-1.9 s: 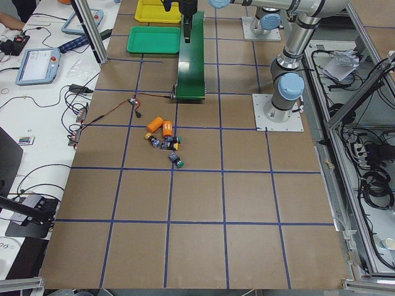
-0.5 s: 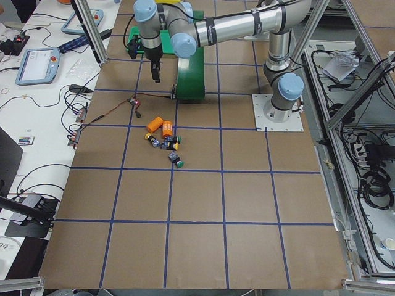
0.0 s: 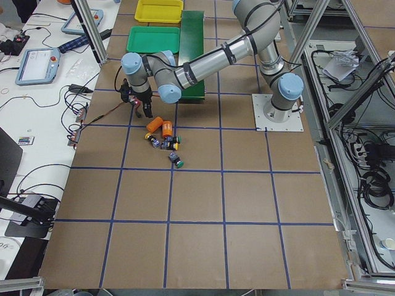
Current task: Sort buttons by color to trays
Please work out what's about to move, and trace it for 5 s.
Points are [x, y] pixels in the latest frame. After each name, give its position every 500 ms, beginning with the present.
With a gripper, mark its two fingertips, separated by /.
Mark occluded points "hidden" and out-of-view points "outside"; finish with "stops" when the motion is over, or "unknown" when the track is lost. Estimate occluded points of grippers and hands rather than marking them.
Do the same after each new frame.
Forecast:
plain orange cylinder: [155, 124] [155, 124] [155, 124] [155, 123] [160, 109] [166, 88] [176, 79] [188, 74] [190, 76] stops
robot's left gripper: [151, 116]/[150, 102] [155, 127]/[154, 113] [157, 131]/[155, 117] [157, 130]/[156, 120] [154, 124]/[154, 117] [163, 94]/[166, 87] [181, 79]/[187, 73] [185, 78]/[193, 74] [187, 78]/[195, 77] [188, 80]/[196, 79] [181, 78]/[194, 76]

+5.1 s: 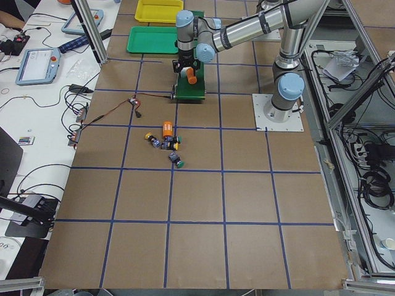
plain orange cylinder: [191, 76] [191, 73] [191, 70] [191, 67] [191, 65] [192, 63] hidden hidden hidden hidden hidden
orange cylinder with white print: [167, 129] [167, 129] [167, 129] [167, 130] [167, 130] [166, 128] [173, 112] [184, 88] [190, 78] [191, 76] [191, 73]
robot's left gripper: [180, 78]/[193, 76] [172, 96]/[186, 92] [161, 115]/[177, 112] [160, 129]/[176, 125] [161, 134]/[175, 129] [162, 130]/[171, 128] [168, 110]/[177, 109] [180, 84]/[189, 84] [187, 79]/[196, 79] [182, 79]/[197, 77] [167, 107]/[183, 101]
robot's right gripper: outside outside outside outside outside outside outside outside [195, 1]/outside [198, 5]/[185, 1] [200, 11]/[187, 7]

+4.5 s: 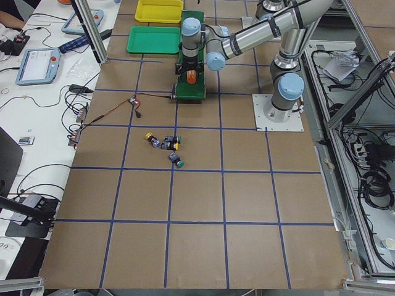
plain orange cylinder: hidden hidden [192, 50] [192, 48] [192, 46] [192, 44] [192, 42] hidden hidden hidden hidden
orange cylinder with white print: [191, 76] [191, 73] [191, 70] [191, 68] [191, 66] [191, 64] [191, 62] [191, 60] hidden hidden hidden
yellow push button: [152, 140] [152, 140] [152, 140] [152, 140] [152, 138] [151, 132] [151, 120] [168, 92] [180, 79] [189, 76] [190, 77]
robot's left gripper: [181, 80]/[197, 78] [167, 108]/[182, 101] [153, 131]/[167, 121] [152, 143]/[163, 132] [153, 148]/[163, 136] [155, 146]/[159, 141] [149, 127]/[155, 125] [163, 96]/[169, 96] [179, 77]/[185, 78] [186, 80]/[191, 81] [184, 83]/[196, 84]
robot's right gripper: [198, 5]/[186, 1] [200, 11]/[187, 8] [200, 14]/[187, 11] [200, 15]/[188, 12] [202, 17]/[189, 15] stops

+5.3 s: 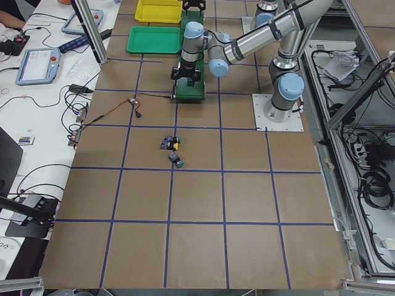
plain orange cylinder: hidden [193, 31] [193, 30] [193, 28] [193, 26] [193, 24] [193, 23] [193, 21] [193, 19] stops
orange cylinder with white print: hidden [192, 49] [192, 48] [192, 46] [192, 44] [192, 42] [192, 40] [192, 39] hidden hidden [193, 31]
yellow push button: [190, 78] hidden hidden hidden [191, 65] [191, 63] hidden hidden hidden hidden [191, 51]
green push button: [177, 160] [177, 160] [177, 160] [177, 160] [176, 158] [175, 154] [175, 132] [179, 105] [185, 92] [190, 81] [190, 79]
robot's left gripper: [176, 86]/[192, 87] [168, 111]/[184, 107] [162, 136]/[178, 128] [170, 161]/[184, 151] [169, 165]/[183, 156] [171, 161]/[178, 157] [168, 135]/[176, 132] [176, 99]/[184, 98] [183, 82]/[190, 83] [185, 81]/[196, 83] [171, 90]/[188, 90]

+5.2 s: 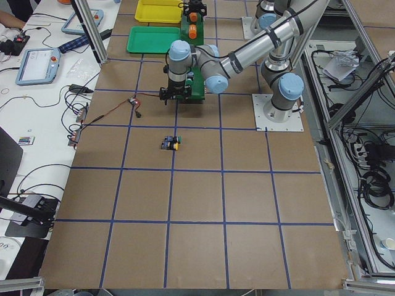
plain orange cylinder: [193, 16] [193, 14] hidden hidden hidden hidden hidden hidden hidden hidden [206, 5]
orange cylinder with white print: [193, 31] [193, 30] [193, 28] [193, 26] [193, 24] [193, 22] [193, 21] [193, 20] [193, 18] [193, 17] [193, 15]
yellow push button: [191, 51] [191, 49] [191, 47] [191, 45] [191, 43] [191, 41] [191, 39] [191, 37] [191, 35] [192, 33] [192, 31]
green push button: [190, 78] [190, 75] [190, 73] [190, 71] [190, 69] [190, 66] [190, 64] [190, 62] [190, 60] [191, 57] [191, 55]
green push button: [173, 139] [173, 139] [173, 139] [173, 139] [173, 139] [173, 139] [173, 139] [172, 139] [171, 133] [171, 123] [171, 113]
robot's left gripper: [167, 103]/[183, 101] [163, 132]/[177, 123] [169, 138]/[179, 126] [172, 142]/[177, 128] [177, 142]/[180, 128] [179, 142]/[180, 128] [176, 142]/[177, 128] [173, 142]/[175, 130] [173, 142]/[175, 132] [169, 138]/[171, 133] [170, 120]/[174, 116]

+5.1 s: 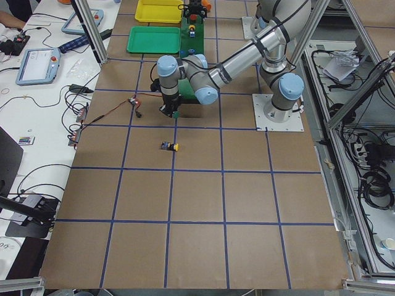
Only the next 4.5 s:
orange cylinder with white print: [193, 15] hidden hidden hidden hidden [197, 7] [202, 8] [204, 8] stops
yellow push button: [192, 31] hidden hidden hidden hidden [182, 9] [173, 6] [169, 5] [169, 8] [169, 10]
green push button: [191, 54] hidden hidden hidden hidden hidden hidden [191, 40] [191, 38] [191, 36]
green push button: [171, 112] [179, 99] [188, 86] [191, 80] [190, 81] [190, 81] [190, 76] [190, 73] [190, 71] [190, 69]
robot's left gripper: [171, 117]/[175, 113] [181, 94]/[187, 92] [191, 83]/[196, 82] [188, 84]/[193, 84] [181, 80]/[195, 79] [167, 99]/[184, 95] [158, 128]/[171, 118] [162, 143]/[171, 129] [165, 147]/[171, 132] [164, 150]/[170, 136]
robot's right gripper: [201, 25]/[188, 25] [201, 26]/[188, 25] [201, 27]/[188, 27] [200, 28]/[189, 28] [195, 27]/[189, 27] [184, 14]/[179, 13] [171, 8]/[167, 7] [172, 9]/[166, 9] [178, 4]/[166, 3] [190, 7]/[177, 7]

